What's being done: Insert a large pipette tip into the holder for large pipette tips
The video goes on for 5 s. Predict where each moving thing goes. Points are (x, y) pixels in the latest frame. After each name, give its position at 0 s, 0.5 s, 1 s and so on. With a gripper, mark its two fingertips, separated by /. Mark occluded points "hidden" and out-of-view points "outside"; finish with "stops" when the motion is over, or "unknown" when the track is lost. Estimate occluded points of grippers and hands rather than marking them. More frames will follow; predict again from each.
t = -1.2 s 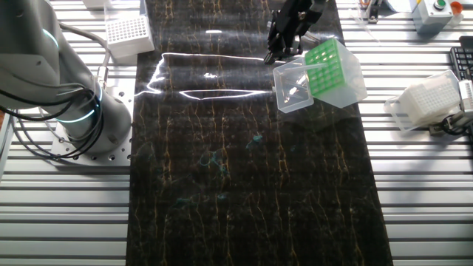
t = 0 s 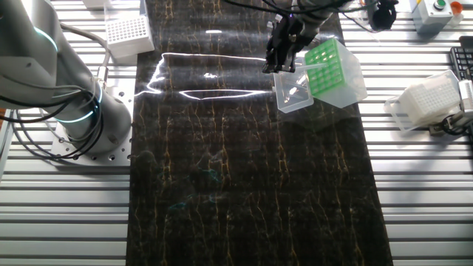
large translucent pipette tip: (304, 67) (304, 67) (304, 67) (304, 67) (304, 67) (304, 67) (306, 67) (315, 65) (323, 64) stops
gripper: (266, 74)/(266, 74) (263, 81)/(263, 81) (270, 81)/(270, 81) (279, 79)/(279, 79) (278, 79)/(278, 79) (275, 80)/(275, 80) (279, 79)/(279, 79) (293, 69)/(293, 69) (305, 60)/(305, 60) (276, 68)/(276, 68) (282, 67)/(282, 67)

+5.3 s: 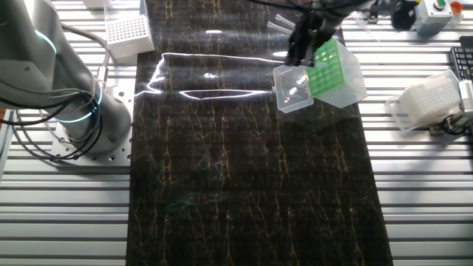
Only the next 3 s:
gripper: (292, 66)/(292, 66) (322, 53)/(322, 53) (315, 54)/(315, 54) (316, 39)/(316, 46) (317, 34)/(317, 41) stops

